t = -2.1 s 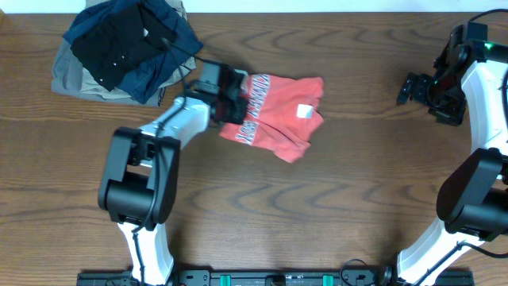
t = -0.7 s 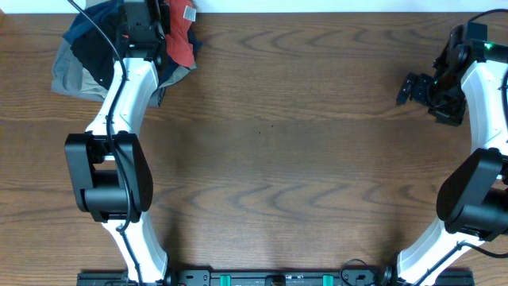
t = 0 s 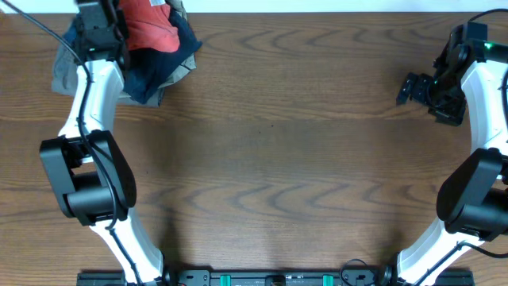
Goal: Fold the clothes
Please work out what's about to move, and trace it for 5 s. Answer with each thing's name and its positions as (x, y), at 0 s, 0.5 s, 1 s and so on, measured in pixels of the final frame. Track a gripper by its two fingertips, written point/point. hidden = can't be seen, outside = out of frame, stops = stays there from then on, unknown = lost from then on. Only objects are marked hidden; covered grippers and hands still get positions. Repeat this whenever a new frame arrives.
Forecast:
red printed T-shirt: (136, 25) (129, 25) (125, 25) (124, 30) stops
robot's left gripper: (89, 13)/(90, 13) (62, 36)/(87, 29) outside (103, 31)/(135, 27) (72, 26)/(116, 18) (108, 100)/(152, 85) (155, 203)/(194, 195) (154, 230)/(194, 220) (157, 177)/(196, 180) (150, 160)/(193, 170) (129, 164)/(173, 163)

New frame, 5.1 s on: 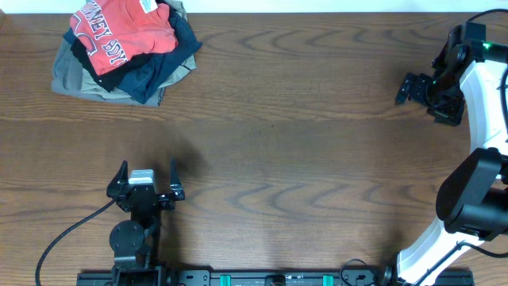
robot's right gripper: (397, 103)/(434, 119) (397, 103)/(434, 119) (397, 103)/(434, 119) (397, 99)/(435, 115) (388, 86)/(438, 94) (391, 139)/(444, 136) (360, 159)/(404, 148) (363, 159)/(406, 153) (372, 159)/(416, 158) stops

